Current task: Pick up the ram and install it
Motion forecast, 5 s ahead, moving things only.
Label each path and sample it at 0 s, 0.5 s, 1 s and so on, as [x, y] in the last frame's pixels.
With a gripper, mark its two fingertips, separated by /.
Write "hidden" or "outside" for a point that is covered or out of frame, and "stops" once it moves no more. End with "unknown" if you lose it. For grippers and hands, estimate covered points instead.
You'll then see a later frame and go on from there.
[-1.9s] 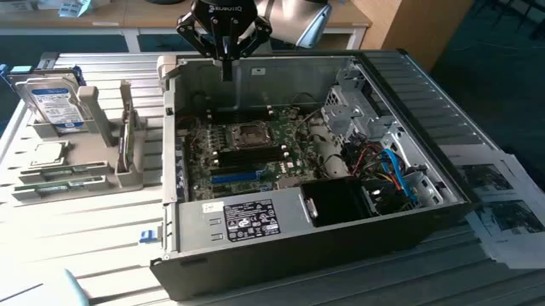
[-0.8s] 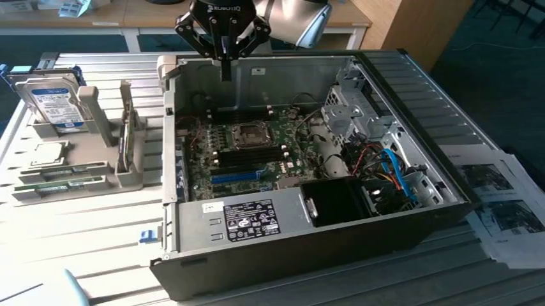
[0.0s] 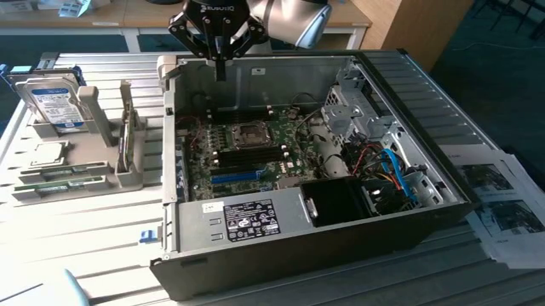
gripper: [240, 83]/[240, 83] [232, 83]/[232, 83] [224, 83]/[223, 83] [216, 83]/[216, 83] [209, 83]/[209, 83] [202, 83]/[202, 83] [195, 84]/[195, 84] [188, 84]/[187, 84] [179, 84]/[179, 84] [168, 84]/[168, 84] [159, 84]/[158, 84]

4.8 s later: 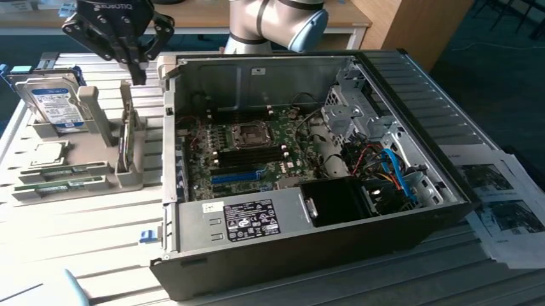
gripper: [162, 84]/[162, 84] [153, 84]/[153, 84] [144, 85]/[144, 85] [135, 85]/[135, 85] [125, 85]/[125, 85] [115, 85]/[115, 85] [104, 86]/[104, 86] [93, 86]/[93, 86] [81, 86]/[81, 86] [71, 86]/[71, 86] [70, 86]/[70, 86]

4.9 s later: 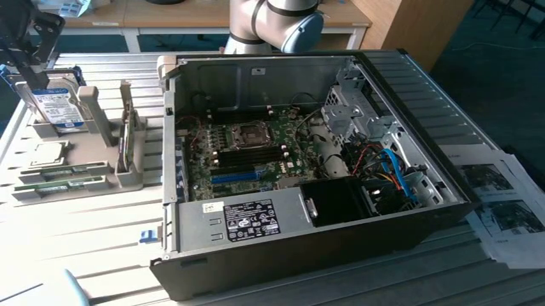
gripper: [70, 86]/[70, 86] [70, 86]/[70, 86] [70, 85]/[70, 85] [71, 83]/[71, 83] [71, 80]/[71, 80] [71, 80]/[71, 80] [67, 80]/[67, 80] [62, 80]/[62, 80] stops

